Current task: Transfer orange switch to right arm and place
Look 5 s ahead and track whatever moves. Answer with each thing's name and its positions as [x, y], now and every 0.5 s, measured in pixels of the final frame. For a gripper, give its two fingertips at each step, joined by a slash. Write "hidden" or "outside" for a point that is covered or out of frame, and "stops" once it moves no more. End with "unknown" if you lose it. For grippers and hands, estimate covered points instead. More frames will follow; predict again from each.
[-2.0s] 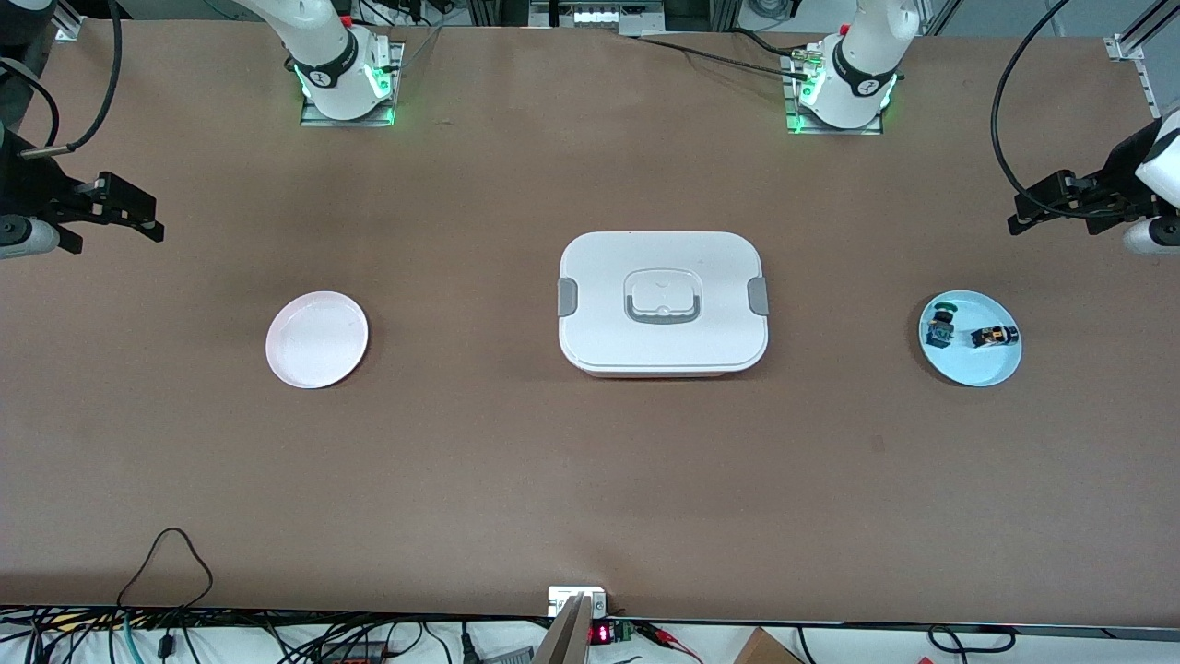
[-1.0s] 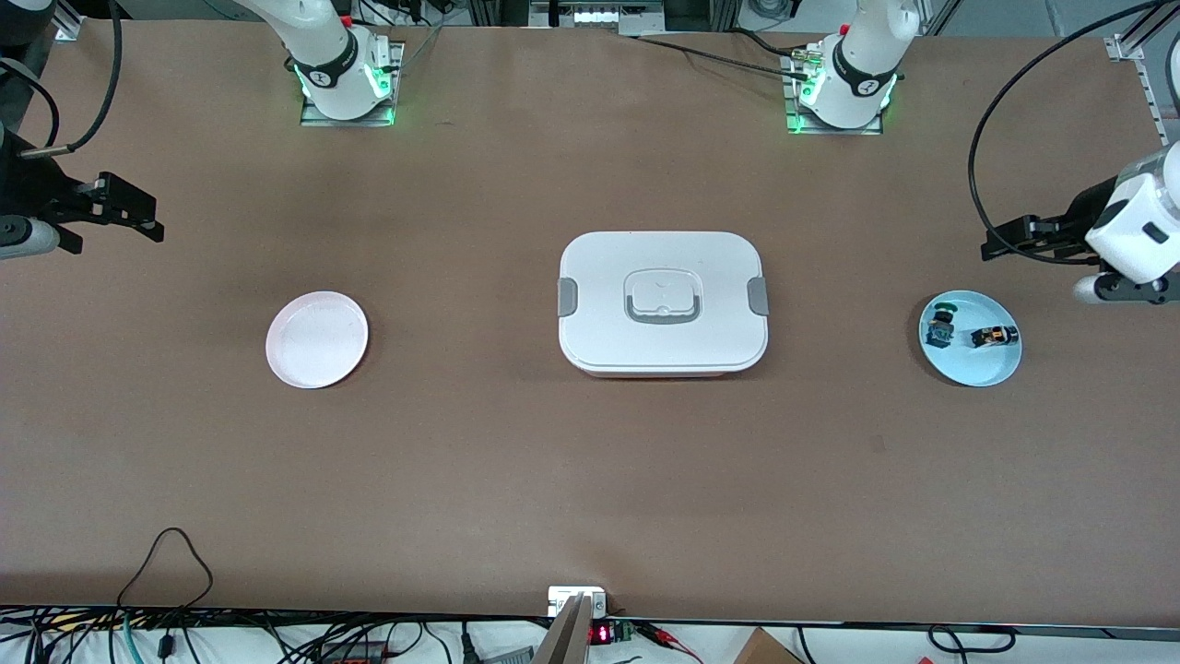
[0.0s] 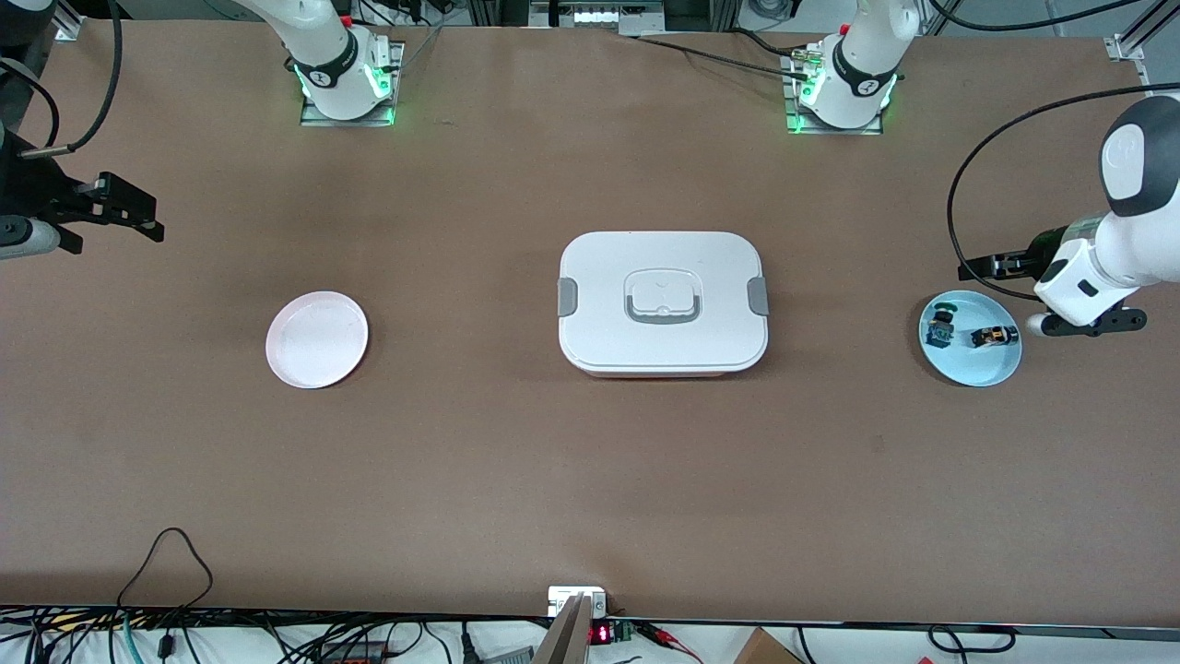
robot's left gripper: [962, 273]/[1020, 269] [982, 289]/[1036, 285] [993, 314]/[1047, 311] [990, 317]/[1043, 317] [988, 327]/[1039, 330] [989, 331]/[1040, 337] [982, 330]/[1031, 335] [985, 329]/[1034, 333] [981, 329]/[1028, 333] stops

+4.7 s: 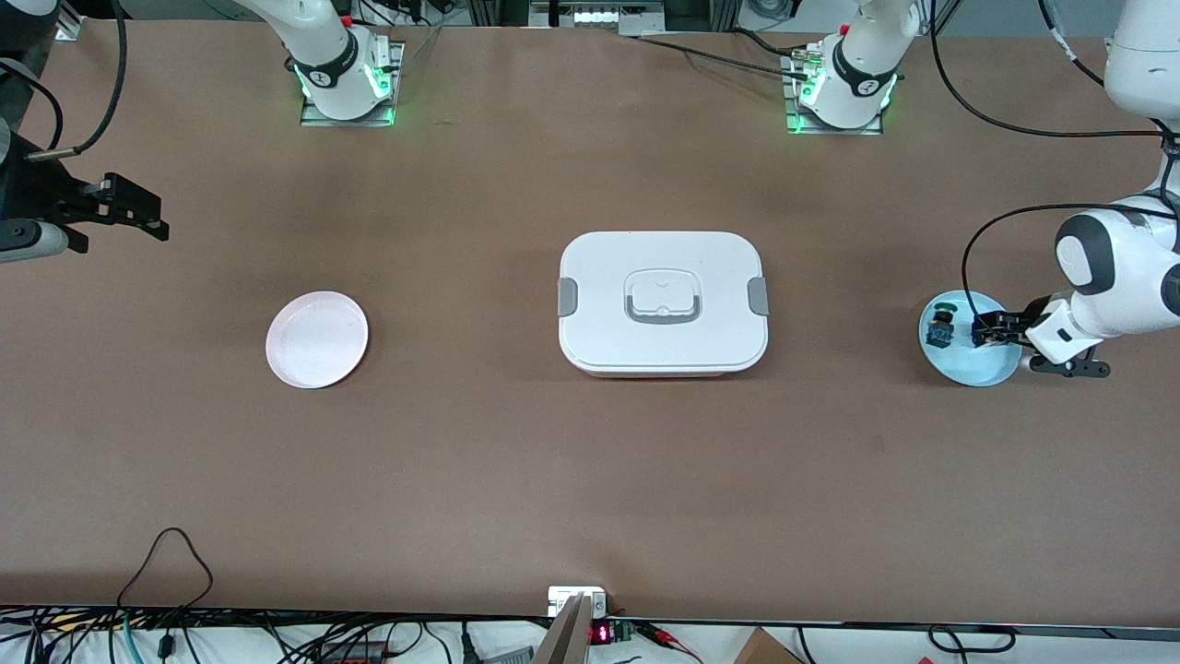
orange and black switch: [994, 336] [994, 336] [994, 336] [994, 335] [996, 331] [1004, 318] [991, 307] [972, 295] [925, 286] [880, 265] [842, 238]
robot's left gripper: [976, 330]/[1023, 334] [974, 330]/[1021, 334] [976, 331]/[1014, 335] [977, 332]/[1013, 335] [979, 329]/[1015, 333] [993, 317]/[1032, 323] [1000, 310]/[1041, 318] [964, 286]/[1000, 298] [913, 277]/[938, 305] [878, 241]/[887, 289] [841, 208]/[836, 267]

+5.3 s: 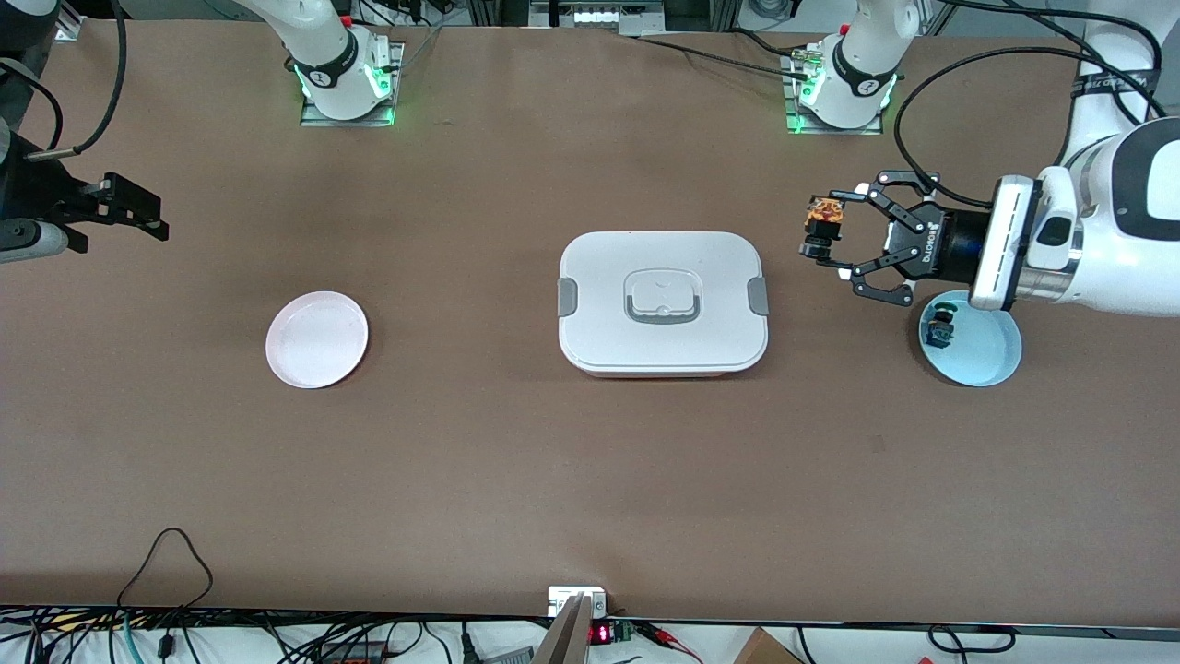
orange and black switch: [822, 227] [782, 217] [734, 207] [708, 207] [703, 216] [698, 221] [692, 226] [693, 227] [691, 226] stops
robot's left gripper: [827, 198]/[815, 257] [787, 189]/[770, 245] [746, 182]/[725, 236] [717, 181]/[695, 234] [711, 201]/[694, 254] [701, 206]/[685, 257] [698, 207]/[681, 257] stops
robot's right gripper: [89, 247]/[163, 236] [70, 260]/[145, 251] [128, 281]/[196, 269] [277, 270]/[308, 249] [392, 270]/[388, 258] [539, 268]/[542, 259] [632, 223]/[645, 210] [677, 230]/[695, 218] [693, 244]/[711, 235] [704, 246]/[713, 242] [705, 247]/[713, 243]

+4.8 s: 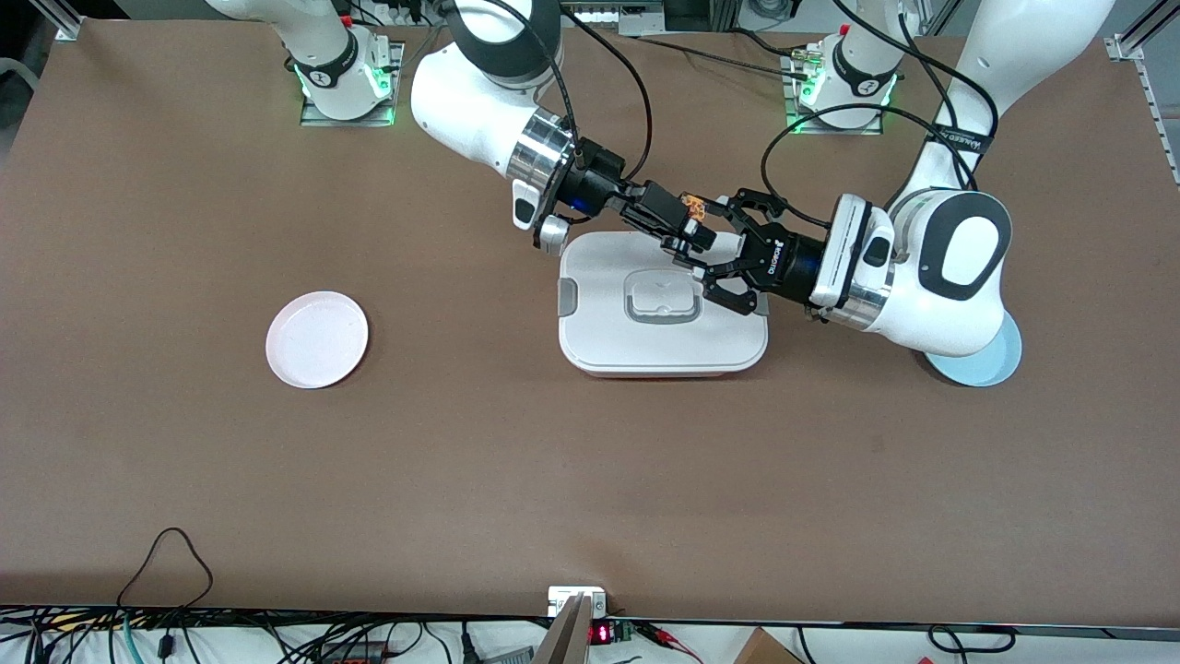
orange and black switch: [688, 225] [676, 234] [664, 243] [589, 259] [418, 219] [294, 184] [215, 175] [185, 220] [172, 245] [194, 264] [235, 291]
robot's left gripper: [691, 204]/[674, 255] [695, 203]/[676, 260] [702, 204]/[682, 271] [754, 235]/[743, 306] [823, 264]/[822, 337] [857, 265]/[855, 333] [893, 253]/[886, 316] [904, 244]/[904, 305] [898, 245]/[926, 296] [898, 263]/[950, 287] [924, 258]/[990, 269]
robot's right gripper: [706, 247]/[713, 243] [702, 251]/[710, 247] [688, 265]/[696, 260] [618, 284]/[625, 277] [462, 239]/[464, 228] [285, 173]/[277, 159] [254, 183]/[257, 173] [197, 234]/[216, 231] [172, 257]/[195, 255] [200, 277]/[222, 275] [235, 304]/[254, 302]

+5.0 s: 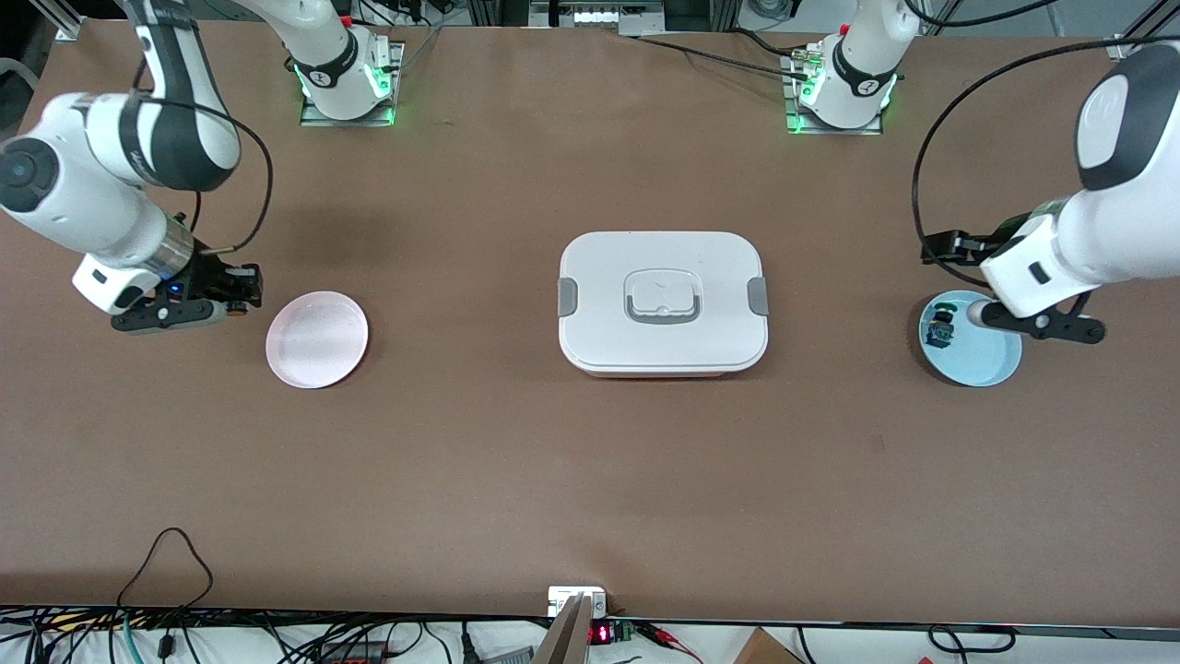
orange and black switch: [236, 291] [263, 317] [276, 330] [290, 330] [299, 330] stops
robot's left gripper: [925, 258]/[991, 269] [969, 262]/[1042, 270] [1004, 271]/[1081, 271] [999, 265]/[1074, 266] [992, 260]/[1069, 263] [1007, 261]/[1083, 263] [994, 260]/[1069, 264] [1002, 262]/[1078, 264] stops
robot's right gripper: [235, 305]/[255, 302] [257, 331]/[276, 328] [272, 341]/[289, 339] [283, 343]/[300, 341] [293, 342]/[310, 340] [296, 340]/[313, 338] [296, 340]/[312, 339] [287, 342]/[317, 338] [275, 350]/[322, 345] [270, 350]/[319, 345] [233, 340]/[288, 329]

